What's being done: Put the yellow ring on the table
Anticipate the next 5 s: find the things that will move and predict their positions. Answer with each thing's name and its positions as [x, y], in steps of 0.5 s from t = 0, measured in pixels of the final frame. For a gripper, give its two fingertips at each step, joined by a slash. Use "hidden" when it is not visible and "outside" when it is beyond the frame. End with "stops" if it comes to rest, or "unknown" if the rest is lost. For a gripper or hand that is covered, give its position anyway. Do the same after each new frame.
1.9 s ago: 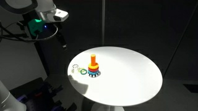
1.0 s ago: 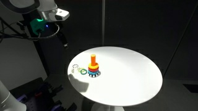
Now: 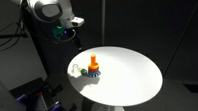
gripper: [80, 52]/[77, 47] [85, 55]/[81, 51] [85, 56]/[82, 51] [87, 58]/[84, 53] [90, 62]/[86, 57] [92, 65]/[88, 60] [91, 69]/[87, 64] [91, 69]/[88, 64] [93, 68]/[89, 63] [93, 68]/[89, 63] [94, 68]/[91, 64]

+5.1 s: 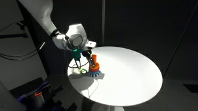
gripper: [94, 68]/[91, 64] [94, 66]/[91, 63] [93, 62]/[92, 61] [93, 60]/[92, 60] [92, 62]/[89, 58] [93, 64]/[90, 59] [94, 66]/[91, 60] [95, 67]/[92, 62] stops

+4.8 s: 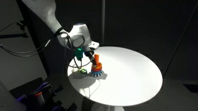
gripper: [95, 68]/[92, 62] [96, 68]/[93, 63] [97, 68]/[94, 63] [98, 67]/[95, 63] [97, 65]/[96, 63] [97, 63]/[97, 63] [97, 64]/[95, 60] [97, 65]/[95, 59] [97, 69]/[96, 62] [95, 69]/[96, 62] [95, 68]/[96, 61]

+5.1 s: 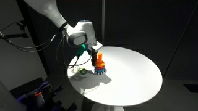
gripper: [96, 68]/[96, 61] [96, 69]/[97, 62] [98, 69]/[98, 64] [98, 67]/[98, 66] [98, 67]/[98, 66] [96, 65]/[96, 64] [94, 67]/[93, 62] [97, 66]/[93, 60] [99, 64]/[95, 59] [100, 66]/[96, 61] [100, 67]/[96, 61]

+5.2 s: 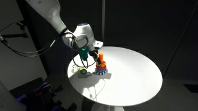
yellow ring: [101, 64] [101, 64] [101, 64] [101, 64] [102, 62] [102, 60] [102, 59] [98, 55] [94, 52] [90, 50] [89, 62]
gripper: [100, 67]/[96, 61] [100, 66]/[96, 61] [101, 67]/[96, 62] [101, 67]/[97, 62] [102, 66]/[99, 63] [102, 65]/[99, 62] [102, 62]/[99, 58] [100, 53]/[98, 50] [95, 47]/[93, 44] [89, 53]/[87, 49] [87, 60]/[85, 56]

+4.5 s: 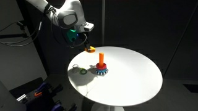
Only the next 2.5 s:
yellow ring: [90, 49] [89, 61] [87, 72] [87, 77] stops
gripper: [89, 52]/[87, 49] [87, 59]/[85, 55] [87, 62]/[84, 57] [86, 64]/[84, 59] [85, 61]/[83, 56] [85, 58]/[81, 53]

